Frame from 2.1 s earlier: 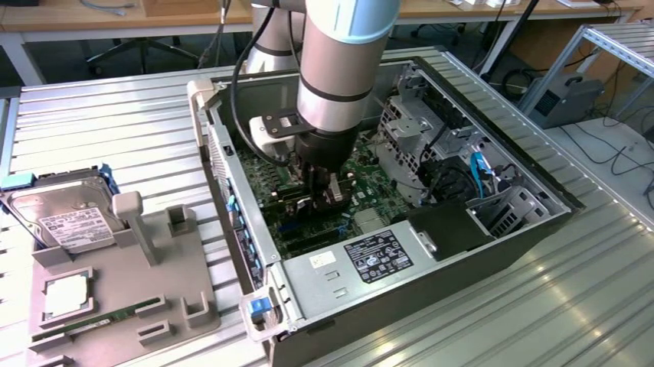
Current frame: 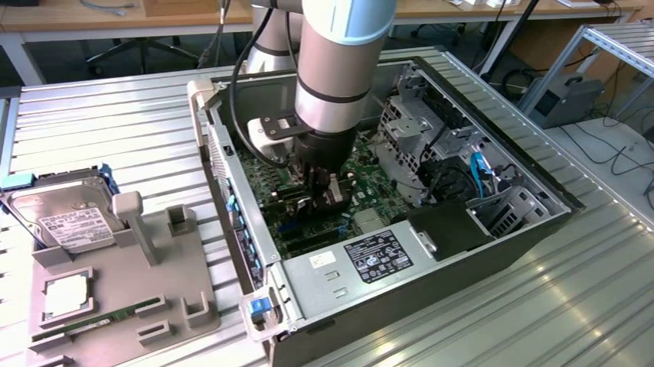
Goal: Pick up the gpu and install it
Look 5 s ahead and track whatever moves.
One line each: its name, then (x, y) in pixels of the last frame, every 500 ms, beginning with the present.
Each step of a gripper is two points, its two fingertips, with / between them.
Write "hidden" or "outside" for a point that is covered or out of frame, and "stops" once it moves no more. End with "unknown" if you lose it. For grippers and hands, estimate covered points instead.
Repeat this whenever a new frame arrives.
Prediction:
black two-finger gripper: (324, 210)/(318, 197) (323, 210)/(317, 197) (322, 210)/(316, 197) (321, 211)/(315, 197) (320, 211)/(314, 198) (321, 208)/(315, 195) (323, 204)/(317, 191) (324, 202)/(318, 189) (321, 203)/(315, 189) (323, 200)/(316, 187) (327, 195)/(321, 181)

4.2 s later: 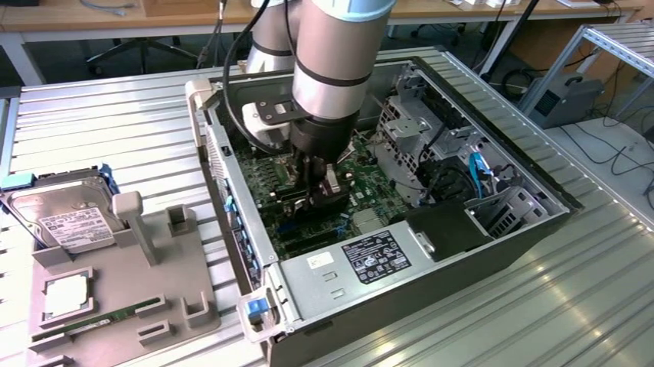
black two-finger gripper: (320, 203)/(314, 190) (324, 198)/(318, 185) (328, 191)/(322, 178) (331, 182)/(324, 168) (333, 174)/(326, 161) (333, 173)/(326, 160) (333, 172)/(326, 159) (332, 172)/(326, 160) (328, 170)/(325, 162) (325, 171)/(323, 166) (324, 176)/(322, 172)

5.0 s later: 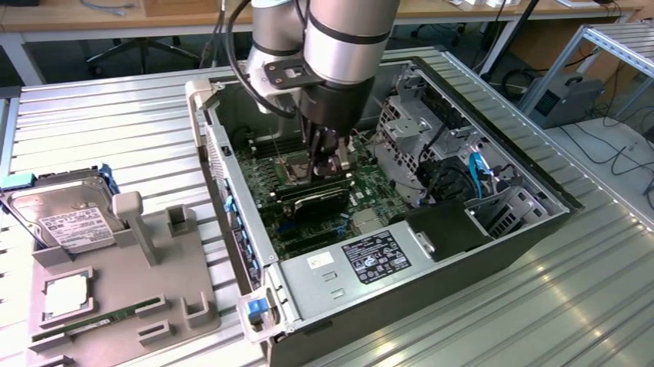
black two-finger gripper: (324, 176)/(322, 172) (323, 181)/(321, 177) (321, 185)/(319, 181) (319, 188)/(317, 184) (317, 190)/(315, 186) stops

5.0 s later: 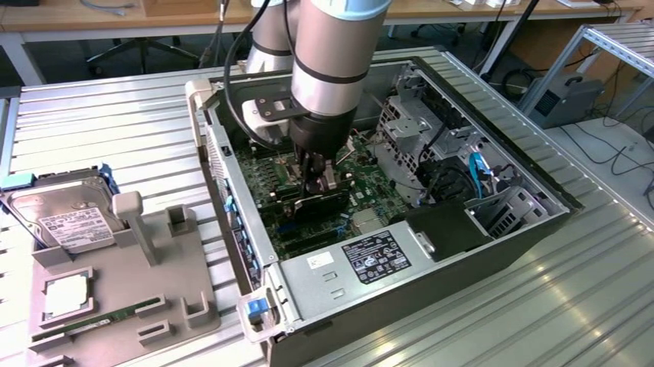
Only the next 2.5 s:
black two-finger gripper: (315, 194)/(313, 190) (315, 188)/(313, 184) (316, 181)/(314, 177) (318, 172)/(316, 168) (319, 164)/(317, 160) (321, 155)/(319, 151)

